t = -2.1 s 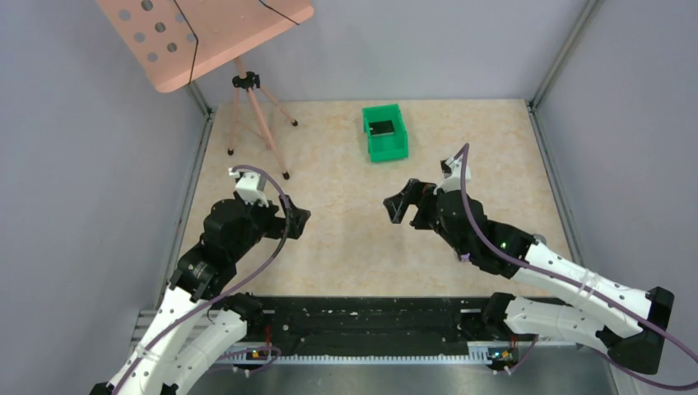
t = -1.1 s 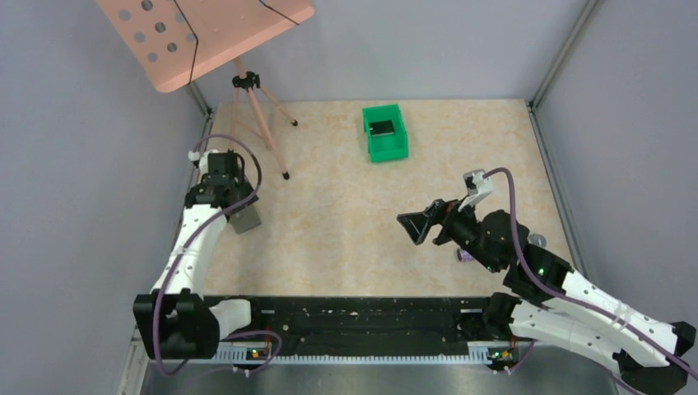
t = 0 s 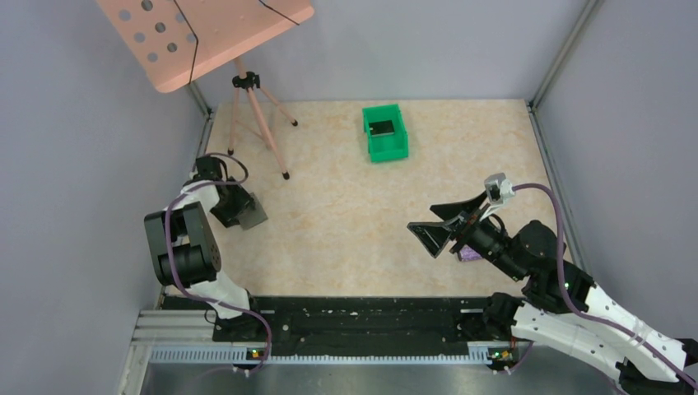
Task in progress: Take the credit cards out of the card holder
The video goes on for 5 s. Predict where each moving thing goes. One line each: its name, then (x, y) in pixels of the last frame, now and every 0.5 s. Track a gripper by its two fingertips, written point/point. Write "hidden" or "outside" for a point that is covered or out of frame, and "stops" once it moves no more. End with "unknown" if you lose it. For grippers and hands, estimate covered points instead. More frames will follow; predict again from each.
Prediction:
grey card holder: (250, 212) (299, 226) (335, 241) (360, 255) (361, 255) stops
robot's left gripper: (240, 222)/(254, 208) (280, 229)/(290, 222) (338, 255)/(352, 252) (338, 249)/(356, 246) (340, 250)/(350, 249) (339, 263)/(346, 263) (343, 266)/(349, 266) (348, 267)/(353, 266) (349, 268)/(353, 267) (343, 268)/(352, 267) (350, 249)/(363, 248)
robot's right gripper: (408, 222)/(429, 206) (402, 225)/(423, 211) (400, 229)/(423, 220) (396, 244)/(408, 243) (383, 255)/(395, 256) (371, 260)/(385, 262) (364, 258)/(380, 260) (362, 255)/(376, 259) (365, 256)/(371, 258) (369, 258)/(370, 258) (374, 258)/(375, 258)

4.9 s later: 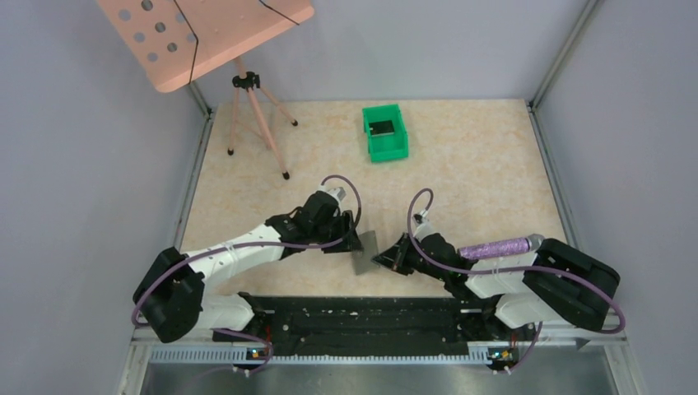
grey card holder: (365, 252) (368, 254) (369, 254) (369, 254) (370, 254) (373, 254) (378, 255) stops
robot's left gripper: (349, 249)/(362, 248) (352, 258)/(365, 256) (355, 257)/(367, 256) (359, 255)/(370, 254) (361, 255)/(366, 255) (362, 256)/(362, 256) (358, 254)/(358, 254) (353, 263)/(353, 263) stops
robot's right gripper: (374, 258)/(374, 258) (376, 259)/(376, 259) (376, 259)/(376, 259) (377, 260)/(377, 260) (377, 260)/(378, 260) (381, 260)/(381, 260) (388, 260)/(390, 260) (391, 253)/(402, 254) (368, 258)/(395, 256) (363, 260)/(392, 256) (370, 258)/(395, 254)

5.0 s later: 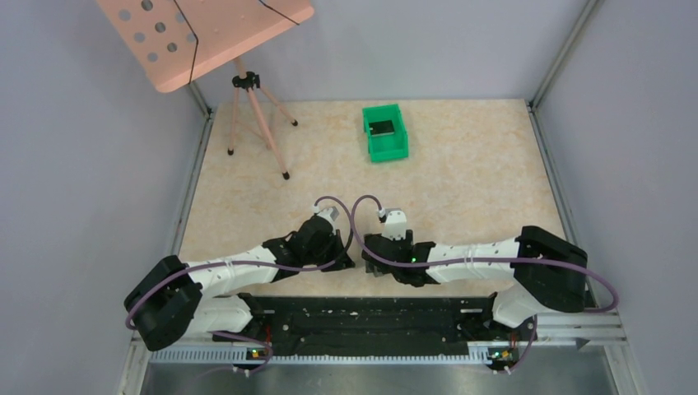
robot's right gripper: (370, 258)/(395, 254) (376, 254)/(398, 252) (400, 254)/(420, 254) (413, 254)/(424, 256) (415, 259)/(421, 260) (403, 256)/(412, 257) (386, 245)/(395, 245) (365, 251)/(381, 250) stops

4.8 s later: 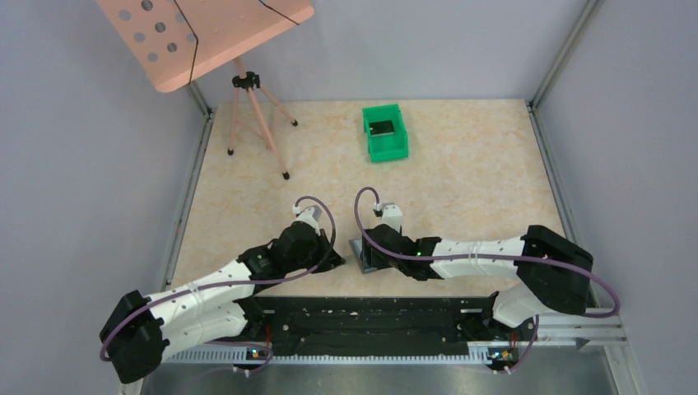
robot's right gripper: (362, 256)/(379, 253) (363, 254)/(380, 252) (368, 252)/(380, 250) (377, 249)/(387, 248) (392, 249)/(401, 249) (396, 248)/(408, 248) (378, 240)/(384, 239) (376, 245)/(380, 244) (389, 250)/(393, 250) (378, 249)/(386, 249) (355, 253)/(371, 251)

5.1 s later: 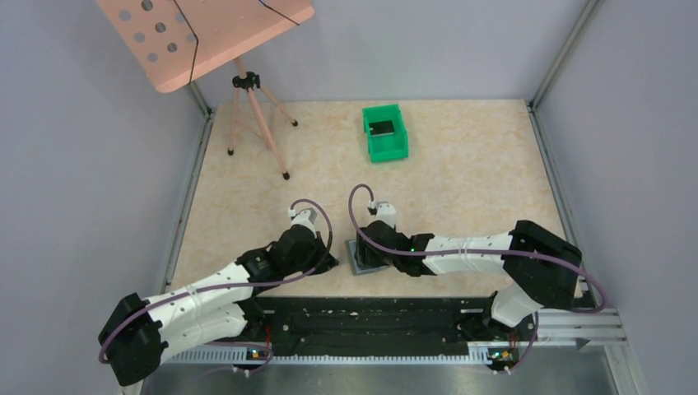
black credit card: (365, 255) (367, 255) (369, 254) (376, 253) (382, 253) stops
robot's left gripper: (336, 262)/(336, 262) (336, 262)/(336, 262) (335, 262)/(335, 262) (335, 263)/(335, 263) (330, 264)/(330, 264) (330, 252)/(336, 251) (353, 248)/(357, 247) (361, 252)/(364, 252) (361, 255)/(364, 255) (360, 257)/(363, 257) (363, 256)/(369, 255)
robot's right gripper: (356, 255)/(373, 252) (356, 254)/(377, 252) (361, 254)/(378, 253) (372, 252)/(383, 251) (384, 255)/(388, 254) (385, 255)/(388, 254) (385, 255)/(391, 255) (390, 251)/(396, 251) (378, 247)/(382, 247) (395, 258)/(398, 258) (396, 258)/(399, 258)

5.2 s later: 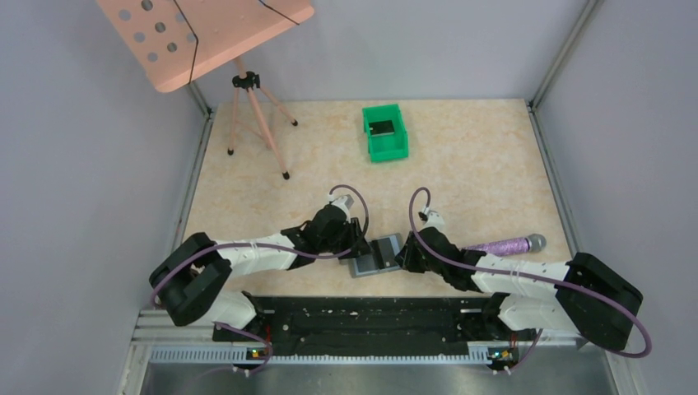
black credit card: (384, 253) (384, 253) (384, 253) (384, 253) (386, 253) (386, 252) (386, 251) (380, 250) (366, 247) (360, 255) (363, 271)
robot's left gripper: (365, 252)/(372, 251) (368, 250)/(375, 250) (371, 250)/(379, 250) (375, 252)/(381, 252) (377, 253)/(382, 252) (379, 254)/(382, 253) (382, 253)/(382, 253) (375, 251)/(375, 251) (360, 248)/(360, 248) (352, 252)/(352, 252) (355, 272)/(355, 272)
robot's right gripper: (396, 258)/(399, 258) (396, 257)/(398, 258) (395, 257)/(398, 258) (396, 258)/(398, 258) (396, 258)/(398, 258) (395, 258)/(397, 258) (398, 258)/(399, 258) (402, 257)/(403, 258) (404, 258)/(405, 258) (393, 238)/(398, 237) (379, 257)/(389, 248)

